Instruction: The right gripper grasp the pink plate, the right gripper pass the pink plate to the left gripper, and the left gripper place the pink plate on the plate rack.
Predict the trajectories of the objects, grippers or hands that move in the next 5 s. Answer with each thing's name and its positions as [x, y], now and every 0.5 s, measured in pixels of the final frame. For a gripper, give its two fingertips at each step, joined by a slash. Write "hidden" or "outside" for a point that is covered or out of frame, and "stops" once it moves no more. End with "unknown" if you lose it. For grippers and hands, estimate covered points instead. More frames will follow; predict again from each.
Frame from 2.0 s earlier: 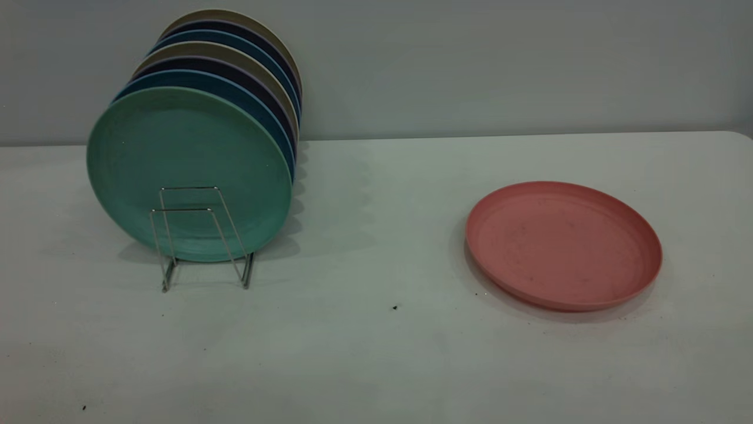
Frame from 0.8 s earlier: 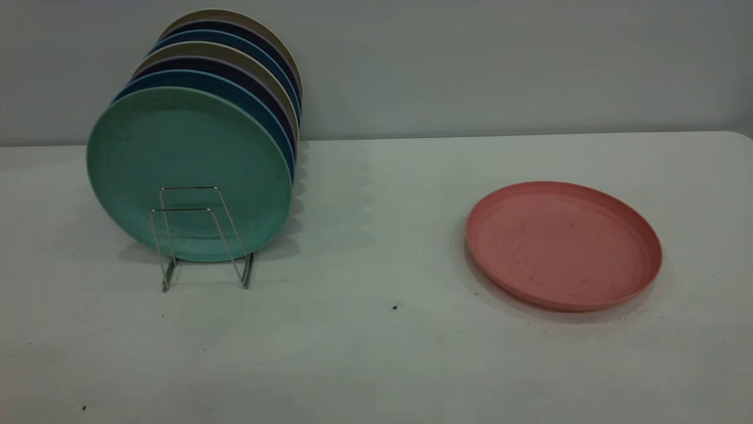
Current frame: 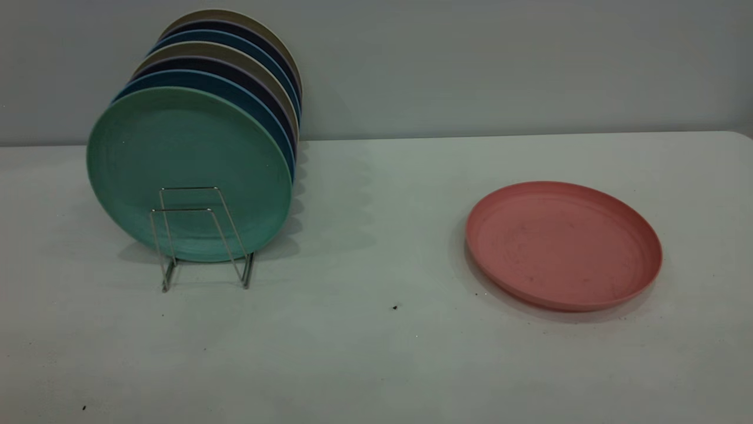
pink plate: [564, 245] [564, 245] [564, 245] [564, 245] [564, 245] [564, 245] [564, 245] [564, 245] [561, 244] [563, 232] [542, 218]
robot's left gripper: outside outside outside outside outside outside outside outside outside outside [104, 133]/[129, 105]
robot's right gripper: outside outside outside [724, 143]/outside [654, 178]/[691, 192] [672, 225]/[702, 245] [655, 238]/[679, 256] [645, 247]/[665, 264] [626, 256]/[631, 259] [647, 248]/[648, 249] [623, 222]/[623, 222]

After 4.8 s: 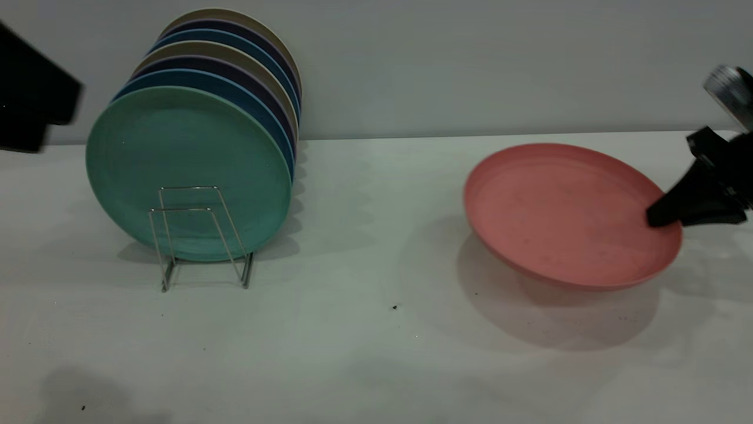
pink plate: [572, 216] [498, 223] [429, 228] [375, 227] [325, 218] [291, 208] [270, 208] [246, 206] [141, 166] [123, 106] [129, 85]
robot's left gripper: [42, 130]/[69, 101] [167, 162]/[188, 136] [215, 198]/[235, 174] [235, 210]/[257, 189] [236, 204]/[256, 183] [245, 194]/[252, 187] [233, 210]/[240, 205] [216, 174]/[223, 171] [144, 109]/[146, 115] [131, 33]/[128, 44] [150, 11]/[148, 23]
robot's right gripper: [653, 225]/[654, 225] [573, 230]/[574, 230] [515, 214]/[516, 214] [471, 210]/[472, 211] [416, 199]/[417, 200] [402, 184]/[407, 190] [463, 174]/[484, 203] [594, 201]/[621, 223] [632, 207]/[667, 224] stops

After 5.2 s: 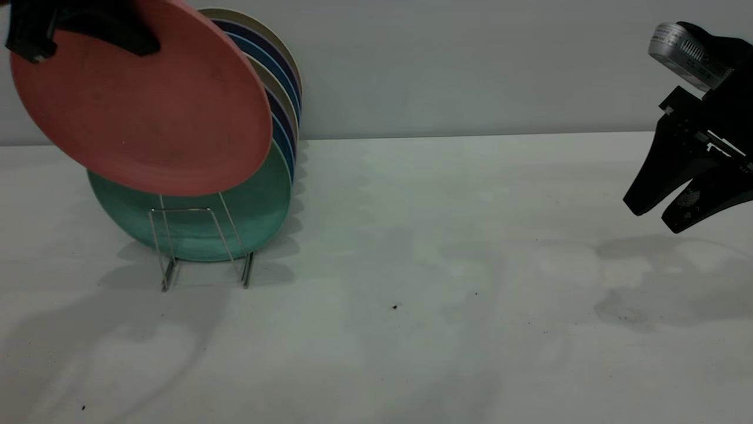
pink plate: [141, 90] [154, 124] [162, 167] [160, 190] [181, 193] stops
robot's left gripper: [161, 32]/[159, 43] [174, 70]/[172, 80] [186, 119]/[184, 128] [173, 137]/[170, 149] [180, 116]/[173, 150] [157, 63]/[146, 100] [88, 28]/[96, 52] outside/[26, 78] outside outside outside
robot's right gripper: [632, 208]/[667, 224] [632, 208]/[667, 224] [632, 208]/[667, 224] [632, 208]/[667, 224] [632, 208]/[667, 224] [632, 207]/[667, 224] [650, 214]/[687, 230] [729, 164]/outside outside outside outside

